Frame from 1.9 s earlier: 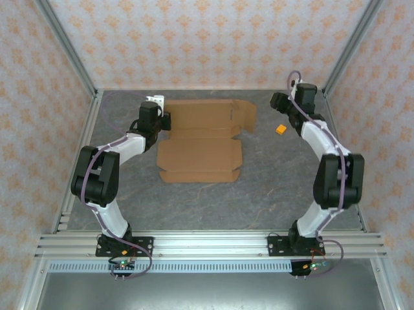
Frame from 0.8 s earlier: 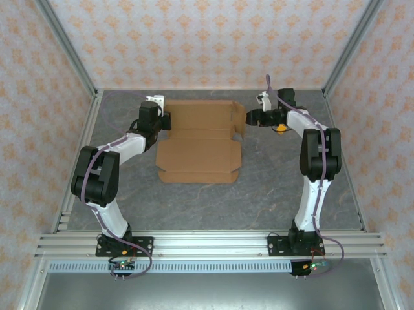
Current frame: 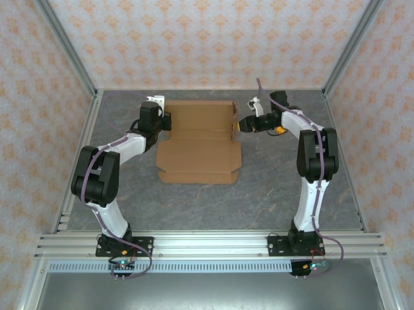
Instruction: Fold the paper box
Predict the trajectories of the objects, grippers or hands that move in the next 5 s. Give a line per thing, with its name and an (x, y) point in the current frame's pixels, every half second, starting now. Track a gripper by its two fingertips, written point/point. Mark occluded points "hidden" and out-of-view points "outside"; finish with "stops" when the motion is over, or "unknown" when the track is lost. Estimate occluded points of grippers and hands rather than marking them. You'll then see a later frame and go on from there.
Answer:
brown cardboard box: (199, 141) (200, 141) (200, 141) (200, 140) (200, 140) (202, 139) (204, 137) (205, 137) (205, 137) (206, 136) (208, 134)
robot's right gripper: (237, 128)/(243, 127) (236, 125)/(241, 124) (232, 121)/(236, 119) (232, 119)/(236, 115) (230, 121)/(234, 116) (231, 123)/(236, 118) (231, 121)/(237, 116) (231, 120)/(237, 115) (230, 119)/(236, 114) (231, 115)/(235, 112) (233, 110)/(234, 109)

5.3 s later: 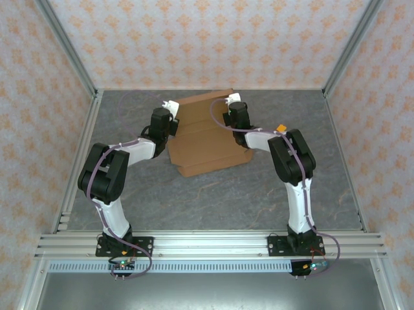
robot's right gripper: (233, 108)/(233, 108) (232, 108)/(235, 107) (235, 106)/(236, 106) (235, 107)/(237, 107) (235, 110)/(244, 109) (230, 114)/(246, 111) (234, 104)/(247, 102) (233, 101)/(242, 100) (233, 103)/(237, 103) (231, 106)/(240, 104) (234, 110)/(240, 109)

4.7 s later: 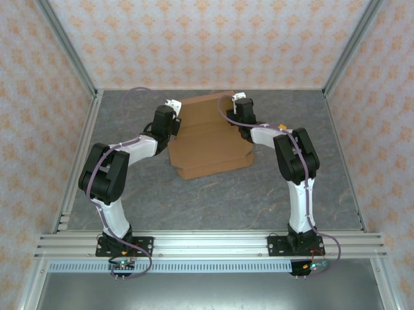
robot's right gripper: (231, 111)/(241, 109) (234, 110)/(239, 109) (232, 114)/(244, 111) (236, 98)/(253, 95) (255, 106)/(269, 103) (243, 113)/(254, 107) (233, 111)/(241, 104) (235, 122)/(242, 115) (232, 115)/(237, 109) (229, 113)/(234, 109) (230, 106)/(233, 105)

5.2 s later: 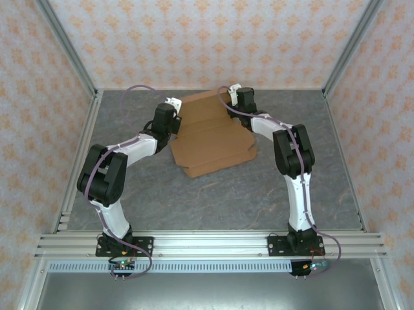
robot's right gripper: (231, 104)/(234, 102) (233, 102)/(236, 101) (230, 104)/(238, 102) (230, 108)/(248, 103) (228, 108)/(247, 103) (236, 103)/(250, 99) (237, 104)/(248, 101) (228, 104)/(238, 101) stops

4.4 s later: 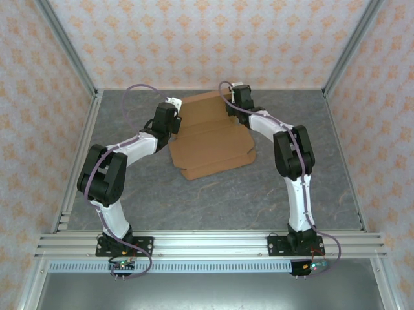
robot's left gripper: (169, 114)/(170, 115) (169, 115)/(170, 115) (169, 115)/(170, 115) (169, 114)/(170, 114) (169, 115)/(170, 115) (168, 115)/(169, 116) (168, 116)/(169, 116) (166, 115)/(171, 116) (154, 110)/(171, 113) (206, 135)/(214, 151) (218, 148)/(221, 162)
robot's right gripper: (232, 103)/(235, 103) (230, 102)/(236, 101) (228, 108)/(245, 105) (239, 94)/(256, 93) (243, 91)/(260, 93) (248, 146)/(262, 151) (249, 157)/(255, 159) (250, 157)/(250, 157) (253, 151)/(253, 151) (256, 144)/(256, 144) (255, 144)/(255, 144)

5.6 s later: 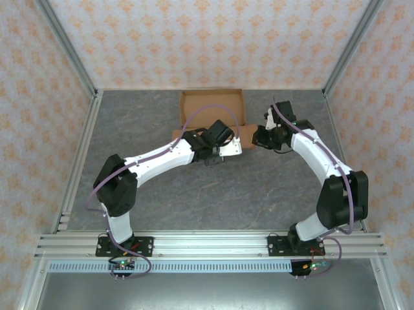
brown cardboard box: (213, 123) (210, 119) (205, 116) (194, 119) (186, 126) (180, 139) (181, 147) (183, 147) stops
robot's left gripper: (218, 150)/(218, 151) (217, 136)/(217, 136) (213, 110)/(213, 110) (203, 110)/(203, 110) (197, 107)/(197, 106) (188, 112)/(189, 112) (188, 113)/(188, 113) (186, 118)/(190, 106) (161, 118)/(175, 97) (118, 152)/(141, 141) (129, 161)/(147, 152)
robot's right gripper: (254, 141)/(257, 142) (263, 113)/(275, 117) (264, 121)/(277, 125) (221, 156)/(234, 149) (218, 157)/(231, 147) (214, 148)/(230, 136) (225, 148)/(243, 139) (230, 147)/(248, 139) (246, 136)/(265, 134) (233, 155)/(250, 154) (258, 138)/(275, 142)

